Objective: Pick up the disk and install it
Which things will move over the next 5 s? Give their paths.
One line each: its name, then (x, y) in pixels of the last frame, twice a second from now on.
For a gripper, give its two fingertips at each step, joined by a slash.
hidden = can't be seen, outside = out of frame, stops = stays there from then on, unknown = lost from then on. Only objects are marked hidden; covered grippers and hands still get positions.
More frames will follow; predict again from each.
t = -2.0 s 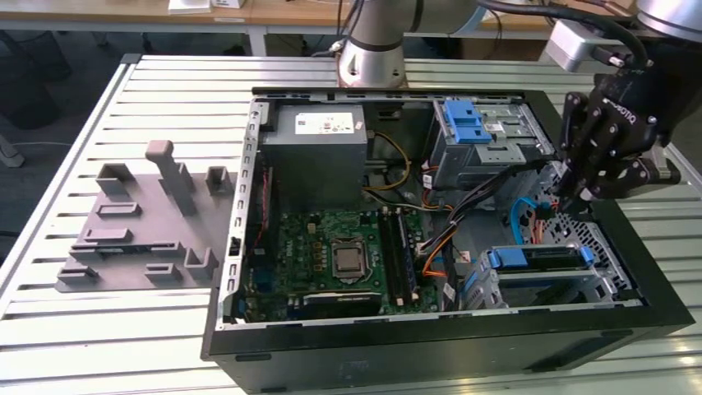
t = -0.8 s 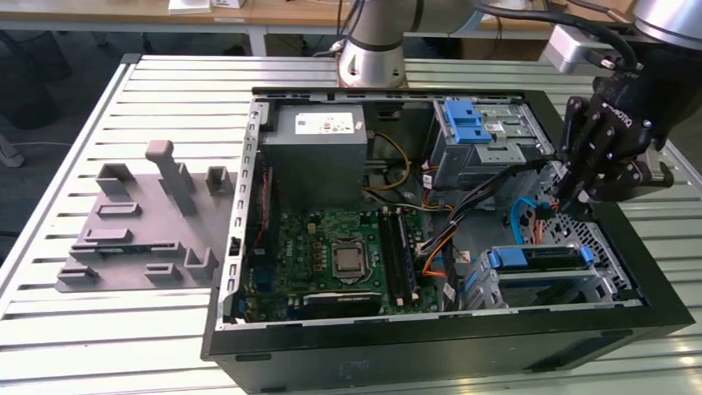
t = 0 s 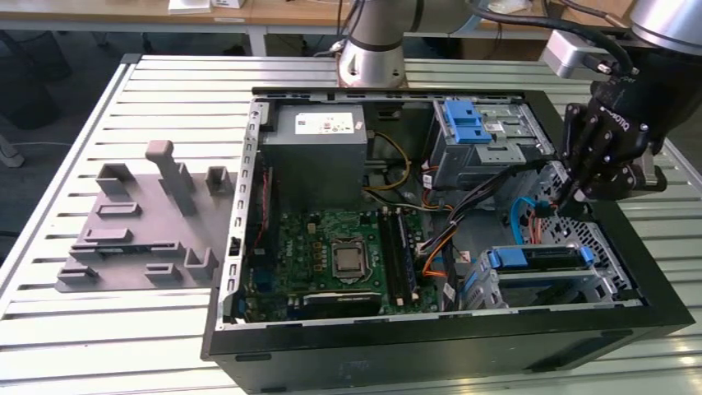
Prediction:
gripper: (566, 203)/(570, 209) (566, 204)/(568, 209) (564, 207)/(566, 211) (564, 210)/(567, 215) (564, 214)/(567, 218) (561, 214)/(564, 219) (561, 215)/(563, 219) (562, 219)/(565, 223) stops

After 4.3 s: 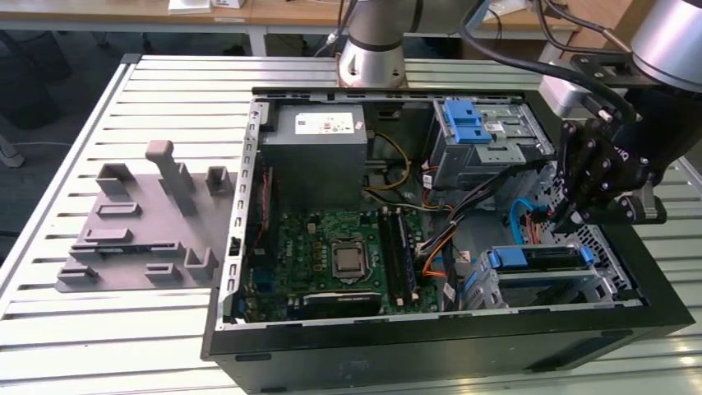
gripper: (563, 221)/(566, 226) (563, 221)/(566, 226) (564, 223)/(567, 228) (567, 228)/(570, 233) (569, 232)/(572, 237) (568, 233)/(571, 238) (566, 235)/(569, 240) (565, 240)/(568, 245) stops

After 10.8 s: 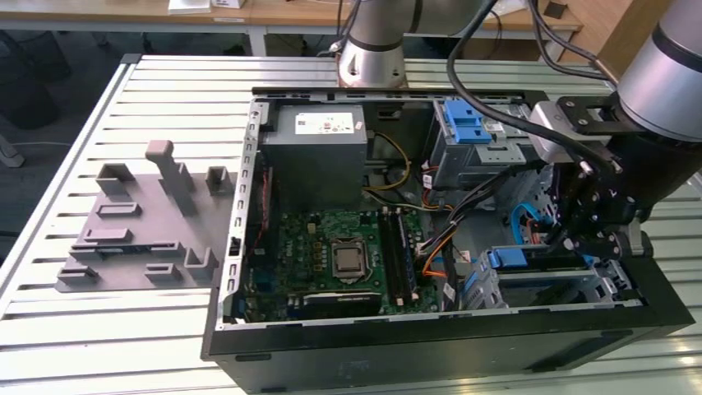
gripper: (557, 244)/(560, 249) (554, 239)/(559, 250) (556, 234)/(561, 246) (557, 236)/(560, 241) (559, 238)/(559, 239) (559, 238)/(559, 238) (560, 237)/(560, 238) stops

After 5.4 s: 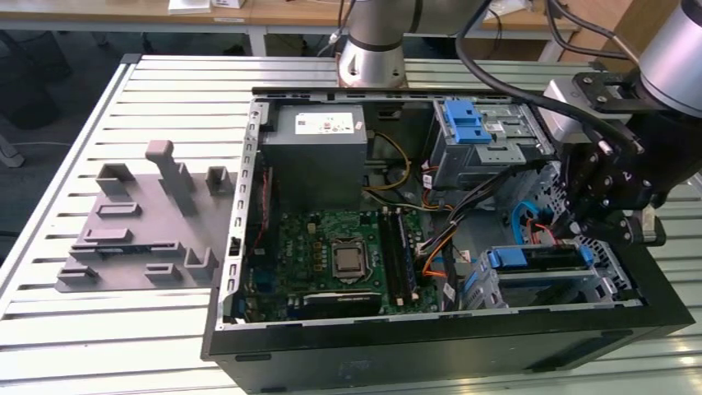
gripper: (564, 232)/(564, 233) (565, 231)/(566, 232) (566, 230)/(566, 231) (569, 227)/(569, 228) (573, 223)/(573, 223) (557, 223)/(557, 223) (553, 221)/(553, 221) (549, 215)/(551, 218) (543, 212)/(548, 221) (542, 214)/(547, 226) (542, 217)/(546, 226)

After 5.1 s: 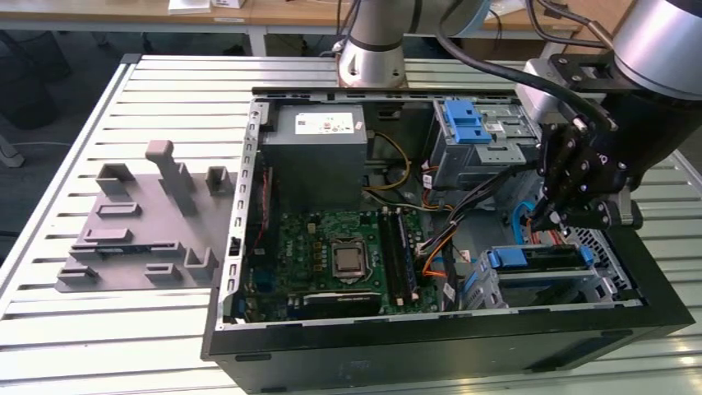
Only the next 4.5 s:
gripper: (542, 219)/(545, 224) (542, 220)/(544, 225) (543, 221)/(546, 226) (543, 222)/(546, 226) (542, 221)/(545, 226) (541, 220)/(543, 225) (542, 225)/(545, 231) (544, 231)/(546, 236) (544, 235)/(546, 240) (544, 238)/(546, 243)

